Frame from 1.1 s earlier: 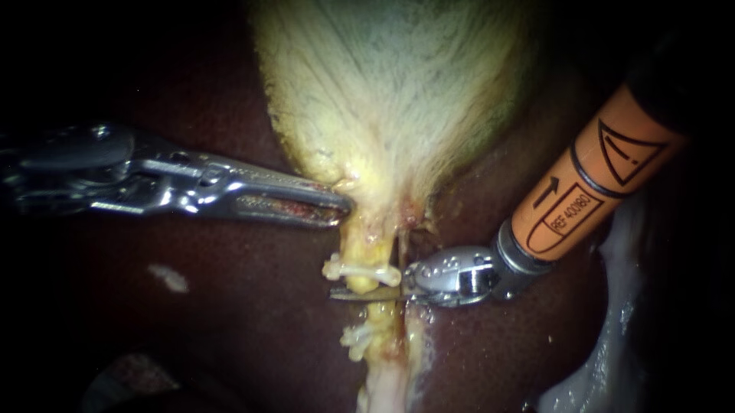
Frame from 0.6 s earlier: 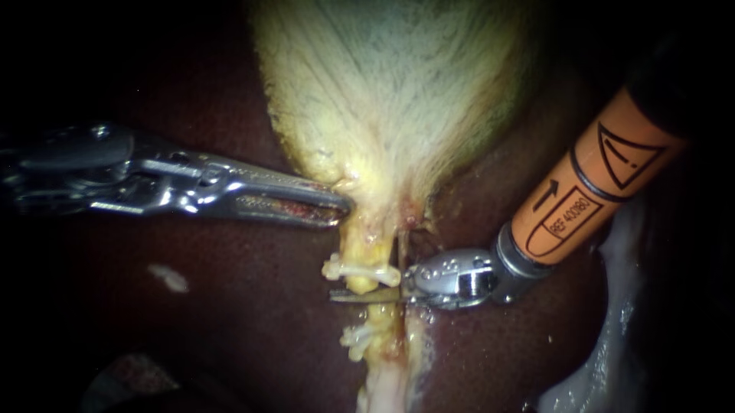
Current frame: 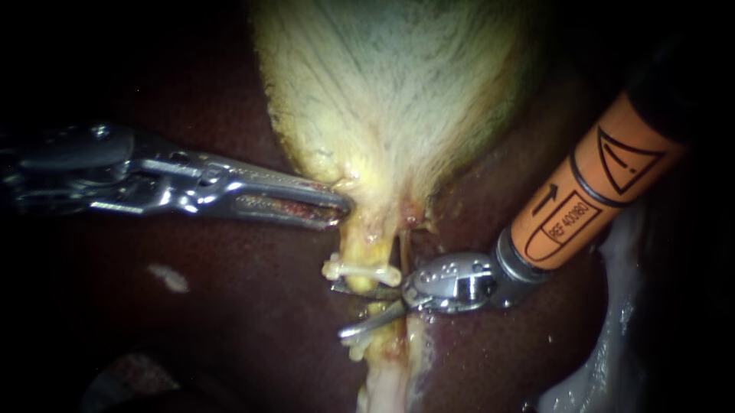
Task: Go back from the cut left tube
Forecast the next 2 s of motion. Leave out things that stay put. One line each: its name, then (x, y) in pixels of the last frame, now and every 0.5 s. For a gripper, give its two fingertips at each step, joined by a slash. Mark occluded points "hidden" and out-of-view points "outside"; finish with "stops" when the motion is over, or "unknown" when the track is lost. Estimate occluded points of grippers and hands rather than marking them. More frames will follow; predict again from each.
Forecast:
left gripper: (350, 203)/(341, 221) (350, 203)/(341, 221) (350, 203)/(341, 221) (353, 205)/(343, 223) (367, 218)/(356, 235)
right gripper (scissors): (331, 287)/(340, 334) (343, 315)/(355, 373) (434, 279)/(448, 337) (460, 247)/(474, 309) (463, 240)/(478, 303)

